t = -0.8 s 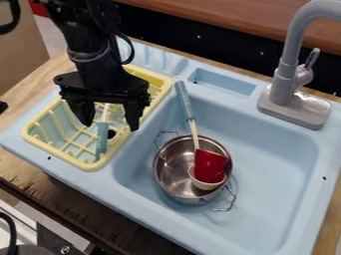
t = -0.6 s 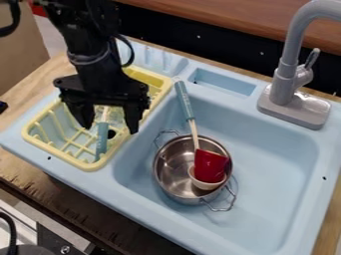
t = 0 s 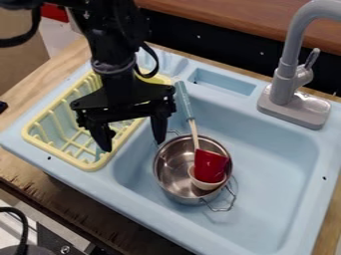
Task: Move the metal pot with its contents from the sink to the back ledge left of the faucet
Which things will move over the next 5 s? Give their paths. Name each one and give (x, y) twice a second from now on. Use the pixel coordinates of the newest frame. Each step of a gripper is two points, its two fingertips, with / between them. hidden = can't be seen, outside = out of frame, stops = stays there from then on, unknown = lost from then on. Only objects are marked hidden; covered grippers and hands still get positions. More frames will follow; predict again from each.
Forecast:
metal pot: (193, 170) (193, 170) (193, 170) (193, 170) (193, 170) (193, 170) (194, 171) (194, 170) (193, 163) (192, 157) (194, 141)
red cup: (210, 166) (210, 166) (210, 166) (210, 166) (210, 166) (211, 167) (212, 167) (212, 167) (209, 157) (208, 151) (210, 133)
white ladle with teal handle: (198, 137) (198, 137) (198, 137) (198, 137) (198, 137) (198, 138) (198, 138) (198, 137) (197, 131) (196, 126) (196, 111)
black robot gripper: (107, 151)/(160, 143) (126, 167)/(178, 157) (139, 179)/(188, 166) (139, 190)/(188, 176) (134, 193)/(180, 180) (140, 193)/(174, 182) (151, 192)/(169, 186) (156, 190)/(167, 186) (153, 178)/(164, 175) (151, 172)/(161, 169) (151, 157)/(161, 153)

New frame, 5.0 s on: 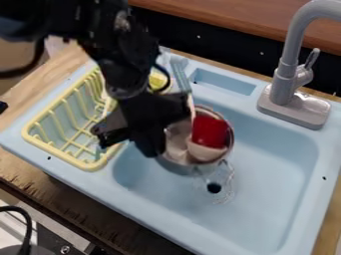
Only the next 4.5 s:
metal pot: (194, 141) (200, 105) (200, 87) (206, 81) (213, 78) stops
red cup: (210, 133) (214, 94) (212, 75) (217, 70) (223, 66) stops
white ladle with teal handle: (196, 111) (198, 77) (195, 61) (200, 58) (205, 56) (206, 56) (204, 58) stops
black robot gripper: (151, 157)/(161, 153) (160, 123)/(170, 118) (166, 107)/(175, 100) (176, 103)/(184, 96) (184, 99)/(192, 92) (184, 101)/(197, 90) (178, 105)/(200, 88) (169, 100)/(202, 76) (152, 97)/(189, 74) (137, 122)/(182, 105)

